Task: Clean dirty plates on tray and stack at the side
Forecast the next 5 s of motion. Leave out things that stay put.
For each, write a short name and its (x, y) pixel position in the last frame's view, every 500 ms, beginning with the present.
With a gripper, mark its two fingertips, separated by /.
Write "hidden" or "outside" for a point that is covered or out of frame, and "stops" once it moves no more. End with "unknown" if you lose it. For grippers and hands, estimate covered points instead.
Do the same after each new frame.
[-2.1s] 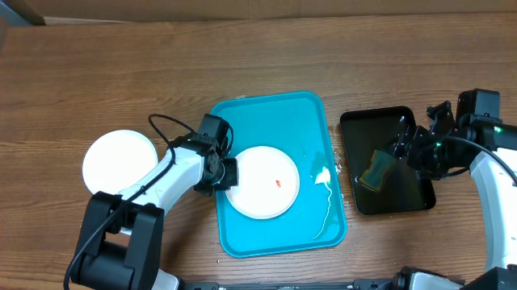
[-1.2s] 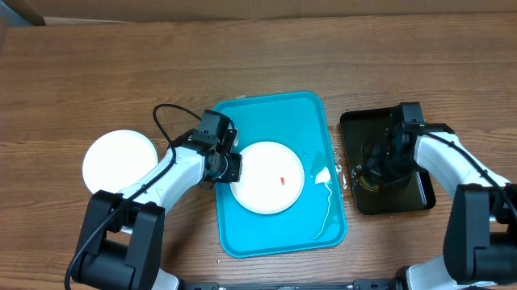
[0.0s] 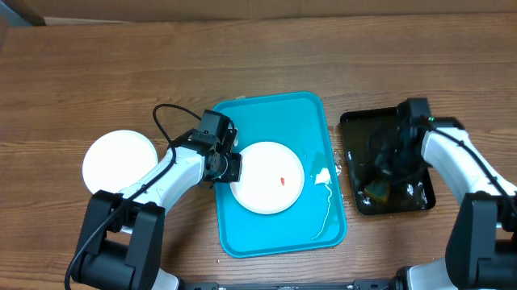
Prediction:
white plate: (267, 178) (267, 178) (267, 178) (267, 178) (267, 178) (268, 178) (271, 178) (272, 178) (270, 178) (293, 163) (332, 140)
green and yellow sponge: (380, 185) (360, 172) (341, 158) (322, 145) (267, 176) (278, 183) (306, 179) (333, 178) (361, 182) (373, 182) (375, 181)
robot's left gripper: (233, 172)/(233, 172) (233, 172)/(233, 172) (233, 171)/(233, 171) (233, 171)/(233, 171) (233, 170)/(233, 170) (234, 171)/(234, 171) (241, 173)/(241, 173) (235, 171)/(235, 171) (235, 171)/(235, 171) (233, 172)/(233, 172) (309, 104)/(309, 104)
robot's right gripper: (382, 173)/(391, 177) (378, 172)/(394, 180) (384, 182)/(384, 182) (327, 149)/(328, 149) (264, 180)/(265, 180) (289, 187)/(289, 187) (314, 185)/(314, 185) (355, 153)/(355, 153) (381, 174)/(382, 175) (397, 143)/(422, 165) (440, 153)/(460, 180)

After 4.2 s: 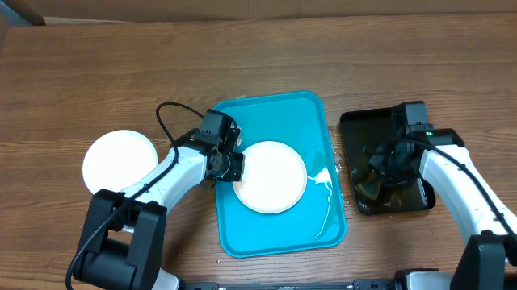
white plate: (270, 177) (309, 154) (348, 130) (387, 107) (385, 110) (382, 112) (380, 115) (308, 127) (194, 146) (106, 161) (121, 165)
robot's left gripper: (235, 171)/(235, 171) (246, 140)/(246, 140) (337, 101)/(337, 101) (354, 97)/(354, 97) (368, 98)/(368, 98) (366, 97)/(366, 97) (359, 103)/(359, 103) (300, 108)/(300, 108) (116, 131)/(116, 131) (80, 192)/(80, 192) (84, 184)/(93, 169)
robot's right gripper: (373, 167)/(389, 177) (429, 147)/(451, 174) (439, 156)/(458, 182) stops

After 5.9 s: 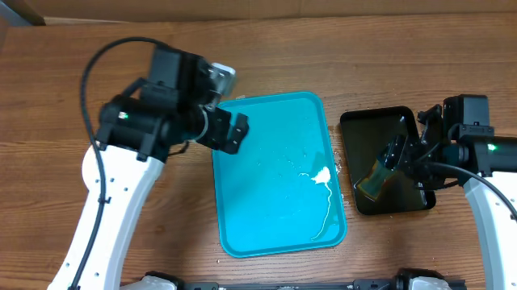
green and yellow sponge: (377, 179) (376, 180) (374, 180) (389, 181) (389, 172) (387, 176) (384, 177) (381, 178) (381, 176) (383, 174) (385, 173)
robot's left gripper: (206, 116)/(247, 131) (209, 118)/(250, 135) (209, 118)/(250, 135) (209, 118)/(250, 135) (209, 118)/(250, 135) (209, 118)/(250, 135) (209, 118)/(250, 135) (209, 119)/(250, 136) (169, 149)/(218, 162) (117, 195)/(175, 199) (117, 197)/(174, 200)
robot's right gripper: (379, 159)/(405, 170) (379, 173)/(398, 184) (367, 189)/(381, 199) (388, 187)/(391, 188) (391, 179)/(403, 186) (392, 176)/(393, 177) (383, 164)/(396, 171) (385, 179)/(388, 180) (377, 140)/(405, 146) (369, 167)/(404, 164) (369, 166)/(407, 155)

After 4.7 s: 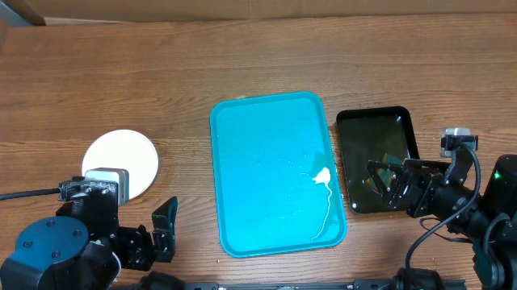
robot's left gripper: (117, 197)/(174, 200) (117, 197)/(175, 200) (117, 197)/(175, 200) (117, 197)/(175, 200) (117, 197)/(175, 200) (102, 193)/(160, 187) (114, 149)/(164, 145) (145, 164)/(188, 168) (157, 168)/(196, 172) stops
robot's right gripper: (369, 167)/(404, 164) (362, 178)/(402, 157) (349, 194)/(385, 174) (346, 184)/(382, 163) stops

